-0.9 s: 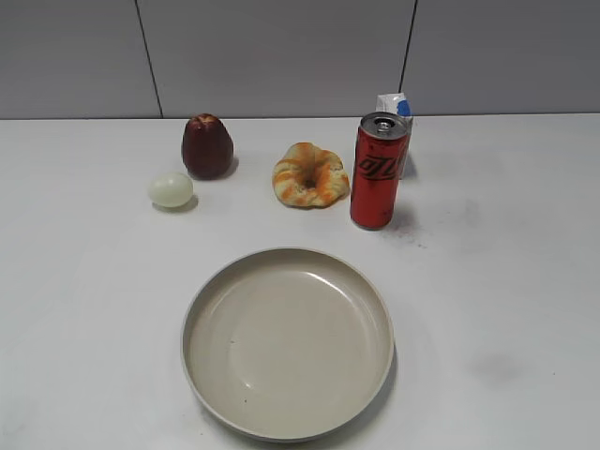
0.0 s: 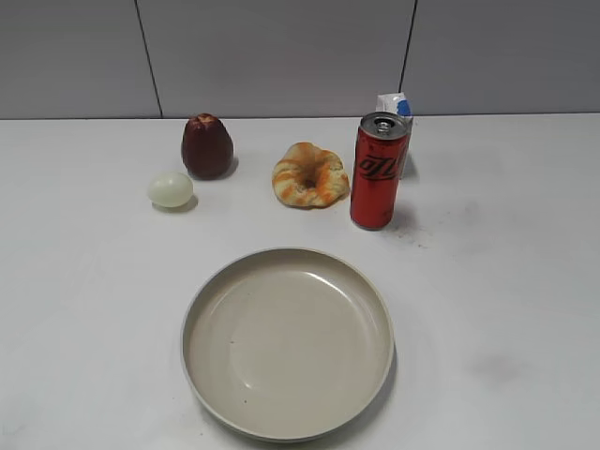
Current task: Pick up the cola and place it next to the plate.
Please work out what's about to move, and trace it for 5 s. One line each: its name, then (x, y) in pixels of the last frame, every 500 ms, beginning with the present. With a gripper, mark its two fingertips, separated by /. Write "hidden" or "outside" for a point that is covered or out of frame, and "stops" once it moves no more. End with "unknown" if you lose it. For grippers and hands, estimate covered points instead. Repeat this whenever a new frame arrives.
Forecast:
red cola can: (378, 171) (378, 171) (378, 171) (378, 171) (378, 171) (378, 171) (375, 170) (326, 94) (221, 118) (134, 213) (118, 269)
robot's left gripper: outside outside (231, 35)/(285, 49) (382, 82)/(433, 99) (389, 116)/(438, 133) (389, 140)/(436, 158) (394, 144)/(430, 158) (363, 49)/(401, 65) (213, 24)/(250, 33) (130, 185)/(167, 201) (94, 248)/(135, 262)

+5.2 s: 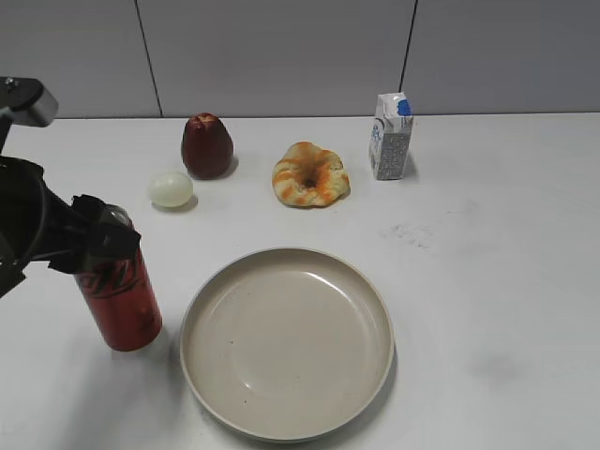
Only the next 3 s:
robot's left gripper: (96, 244)/(138, 256) (108, 250)/(150, 259) (103, 255)/(157, 266) (30, 100)/(85, 115) outside outside outside

